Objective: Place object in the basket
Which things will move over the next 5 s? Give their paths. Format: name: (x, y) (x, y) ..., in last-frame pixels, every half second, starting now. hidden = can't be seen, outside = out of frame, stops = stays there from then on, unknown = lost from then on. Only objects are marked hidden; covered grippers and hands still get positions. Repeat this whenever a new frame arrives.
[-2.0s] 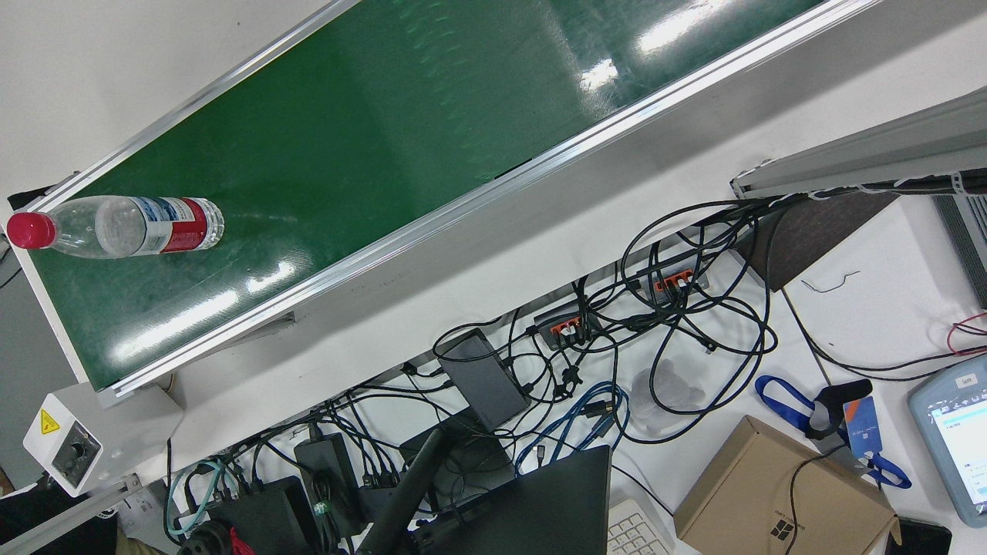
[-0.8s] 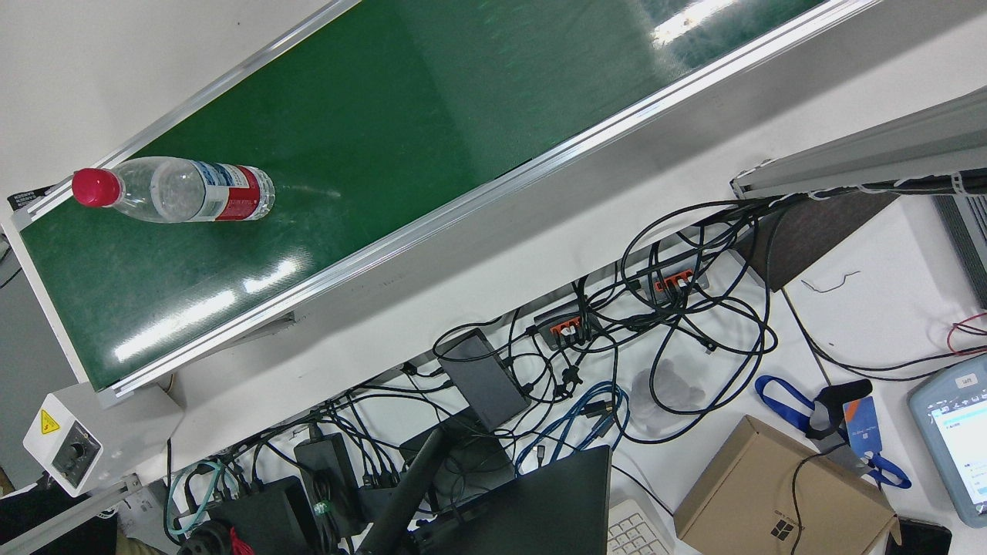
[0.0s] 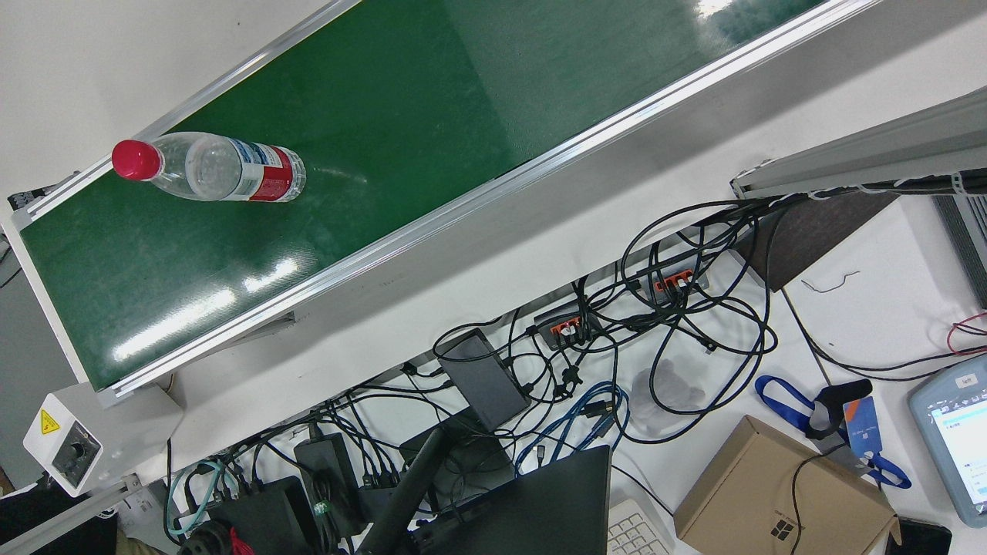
clear plastic water bottle with red cap: (213, 166) (241, 150) (269, 133) (298, 116) (326, 98) (355, 79) (388, 61) (422, 44) (455, 30) (489, 20) (524, 14)

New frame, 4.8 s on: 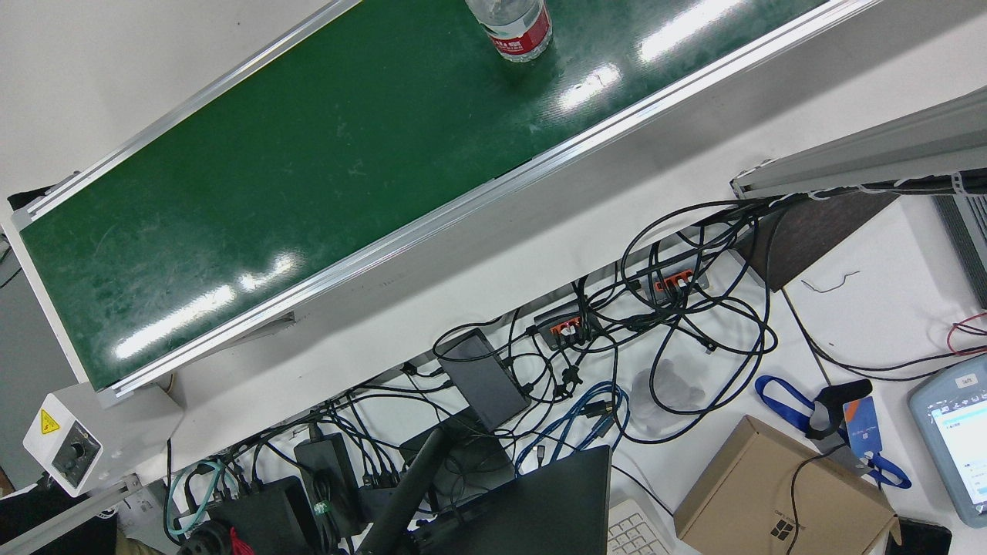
clear plastic water bottle with red cap: (509, 15) (544, 11) (578, 7) (607, 3) hidden hidden hidden hidden hidden hidden hidden

